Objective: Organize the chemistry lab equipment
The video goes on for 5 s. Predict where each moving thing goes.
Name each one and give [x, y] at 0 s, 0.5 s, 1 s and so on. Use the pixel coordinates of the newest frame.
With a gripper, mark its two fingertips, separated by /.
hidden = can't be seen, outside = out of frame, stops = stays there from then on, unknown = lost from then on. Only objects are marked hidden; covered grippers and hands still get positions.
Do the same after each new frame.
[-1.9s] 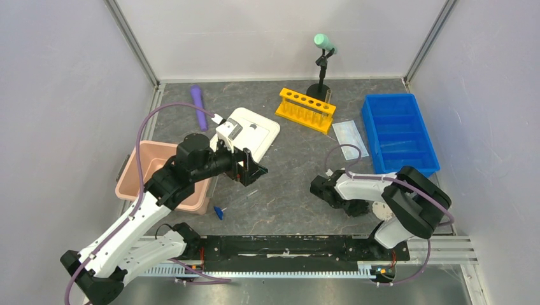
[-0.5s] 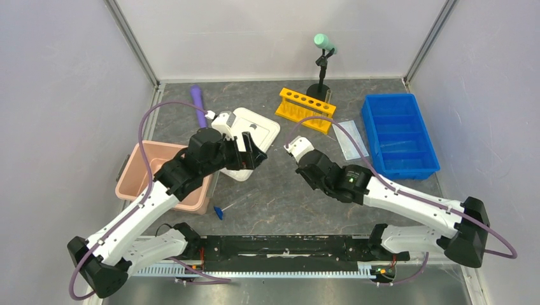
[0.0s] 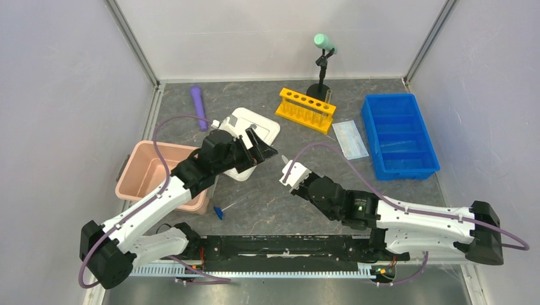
small white round dish: [286, 163] [281, 165] [281, 166] [246, 149] [203, 131] hidden hidden hidden hidden hidden hidden
robot's left gripper: [260, 160]/[276, 151] [265, 163]/[275, 158] [269, 159]/[269, 159] [261, 149]/[261, 149] [198, 128]/[198, 128] [169, 156]/[169, 156] [161, 172]/[177, 163] [182, 157]/[209, 154] [187, 156]/[214, 155] stops
robot's right gripper: [295, 172]/[295, 172] [281, 178]/[281, 178] [279, 180]/[281, 178] [283, 195]/[298, 176] [283, 196]/[302, 177] [285, 195]/[304, 176] [291, 168]/[313, 155] [319, 145]/[337, 139] [339, 148]/[354, 144] [341, 147]/[353, 144] [344, 150]/[346, 150]

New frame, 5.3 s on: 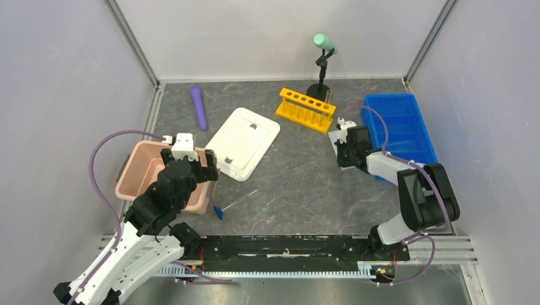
light blue face mask packet: [345, 147] [339, 157] [333, 156] [310, 154] [287, 152] [275, 157] [269, 159] [258, 150] [210, 139] hidden hidden
robot's left gripper: [188, 157]/[215, 158] [187, 158]/[214, 159] [188, 158]/[215, 159] [205, 157]/[230, 160] [232, 155]/[255, 156] [253, 155]/[271, 152] [265, 156]/[265, 156] [257, 149]/[257, 149] [209, 133]/[209, 133] [171, 150]/[171, 150] [164, 168]/[175, 162]
robot's right gripper: [338, 161]/[338, 161] [331, 170]/[342, 167] [332, 171]/[336, 170] [324, 174]/[324, 174] [296, 168]/[296, 168] [284, 174]/[284, 174] [281, 179]/[281, 179] [276, 186]/[288, 171] [278, 186]/[292, 171] [277, 192]/[290, 178] [276, 190]/[288, 175]

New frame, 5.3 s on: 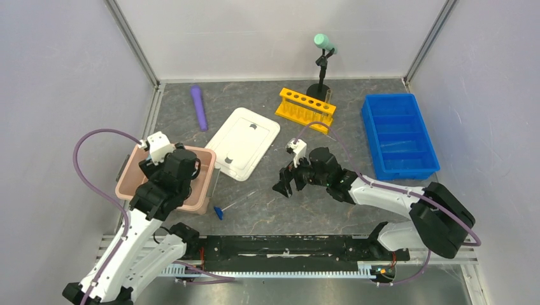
glass cylinder with blue base: [235, 203] [235, 203] [235, 203] [235, 203] hidden hidden hidden [255, 180] [279, 142] [299, 102] [299, 100]
robot's left gripper: [158, 171]/[180, 159] [161, 161]/[188, 152] [149, 166]/[176, 154] [148, 166]/[174, 155] [147, 167]/[173, 155] [147, 167]/[173, 155] [146, 168]/[173, 156] [147, 167]/[174, 155] [152, 166]/[179, 156] stops
robot's right gripper: [273, 188]/[285, 173] [248, 186]/[254, 180] [235, 203]/[241, 197] [222, 212]/[229, 205] [215, 214]/[222, 208] [218, 212]/[223, 208] [230, 205]/[230, 205] [248, 189]/[248, 189] [272, 145]/[272, 145] [296, 99]/[296, 99] [297, 91]/[297, 91]

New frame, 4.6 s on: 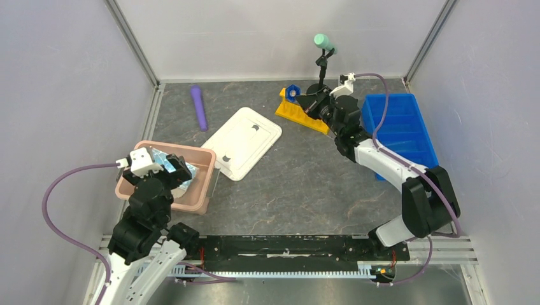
glass cylinder with blue base: [300, 99] [299, 100] [301, 102] [306, 101] stops
robot's left gripper: [154, 166]/[181, 156] [155, 165]/[182, 155] [156, 165]/[183, 155] [156, 165]/[183, 155] [156, 165]/[183, 155] [157, 164]/[184, 155] [157, 164]/[184, 155] [160, 163]/[187, 155] [196, 138]/[223, 138] [242, 134]/[262, 142] [254, 152]/[263, 157]
robot's right gripper: [297, 98]/[297, 98] [297, 90]/[297, 90] [300, 99]/[300, 99] [308, 98]/[308, 98] [310, 98]/[310, 98] [312, 100]/[312, 100] [312, 103]/[312, 104] [316, 103]/[319, 108] [320, 122]/[338, 119] [324, 153]/[345, 148] [325, 155]/[346, 149]

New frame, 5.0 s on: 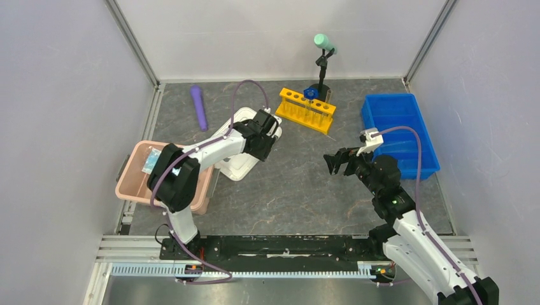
white plastic lid: [242, 143] [242, 144] [243, 147] [249, 152] [254, 161] [261, 171] [267, 178] [269, 179] [265, 164] [263, 138] [248, 110]
robot's left gripper: [254, 152]/[263, 157] [257, 157]/[262, 160] [260, 161]/[260, 161] [266, 168]/[266, 168] [269, 173]/[269, 173] [270, 185]/[270, 185] [271, 192]/[271, 192] [270, 191]/[270, 191] [255, 157]/[265, 165] [230, 120]/[256, 131] [217, 105]/[246, 113]
robot's right gripper: [325, 155]/[346, 149] [324, 157]/[346, 151] [324, 157]/[345, 151] [322, 157]/[343, 151] [312, 157]/[329, 144] [304, 159]/[310, 136] [303, 168]/[300, 148] [300, 168]/[299, 163] [300, 161]/[300, 157] [299, 146]/[299, 141] [278, 123]/[280, 119]

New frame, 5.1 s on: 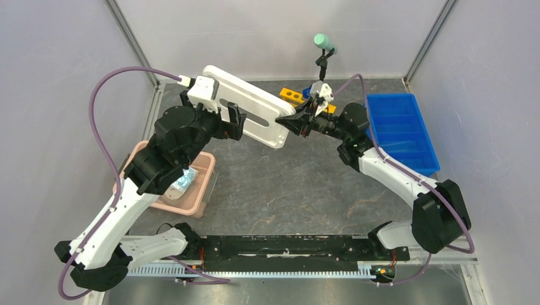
white plastic lid: [246, 107] [228, 107] [188, 134] [160, 162] [161, 168] [162, 174] stops
robot's left gripper: [216, 105]/[245, 112] [207, 93]/[238, 97] [185, 90]/[215, 86] [176, 107]/[204, 99] [171, 114]/[199, 105] [173, 123]/[200, 115] [171, 128]/[197, 118] [173, 139]/[197, 127] [180, 148]/[202, 136] [186, 152]/[208, 140] [186, 152]/[208, 139]
robot's right gripper: [275, 120]/[277, 116] [260, 112]/[261, 111] [221, 126]/[222, 127] [194, 152]/[195, 153] [189, 161]/[190, 163] [193, 161]/[194, 163] [197, 161]/[198, 163] [207, 158]/[210, 162] [217, 162]/[222, 166] [219, 168]/[227, 172] [210, 178]/[219, 183]

